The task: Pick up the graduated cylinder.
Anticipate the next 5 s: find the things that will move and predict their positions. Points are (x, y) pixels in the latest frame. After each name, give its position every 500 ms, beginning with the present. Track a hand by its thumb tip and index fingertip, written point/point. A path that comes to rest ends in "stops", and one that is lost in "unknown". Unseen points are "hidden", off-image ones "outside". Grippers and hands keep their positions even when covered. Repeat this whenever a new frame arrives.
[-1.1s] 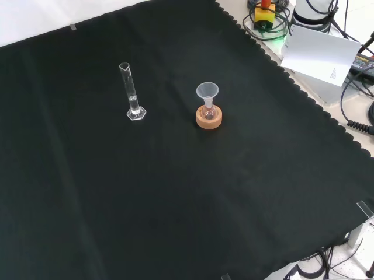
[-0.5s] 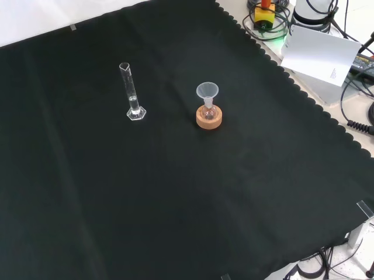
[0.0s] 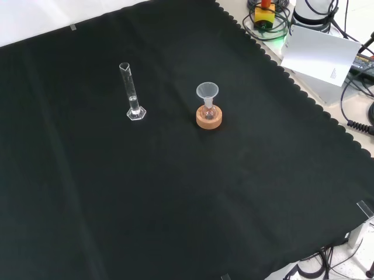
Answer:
white five-fingered robot hand: outside outside outside (153, 8)/(116, 1) outside outside (138, 36)/(97, 25) (143, 59)/(103, 53) (143, 67)/(104, 62) (141, 73)/(104, 70) (141, 81)/(105, 79)

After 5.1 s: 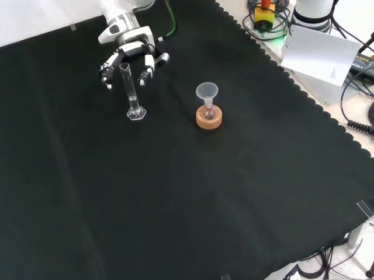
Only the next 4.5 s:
glass graduated cylinder: (131, 93) (131, 93) (131, 93) (131, 93) (131, 93) (132, 93) (132, 92) (132, 90) (132, 84) (138, 75)
white five-fingered robot hand: (141, 83)/(106, 81) (144, 88)/(112, 89) (144, 90)/(113, 92) (142, 91)/(115, 93) (141, 92)/(117, 94) (140, 92)/(119, 95) (139, 93)/(121, 96) (138, 93)/(124, 96) (139, 89)/(125, 92) (147, 82)/(132, 83)

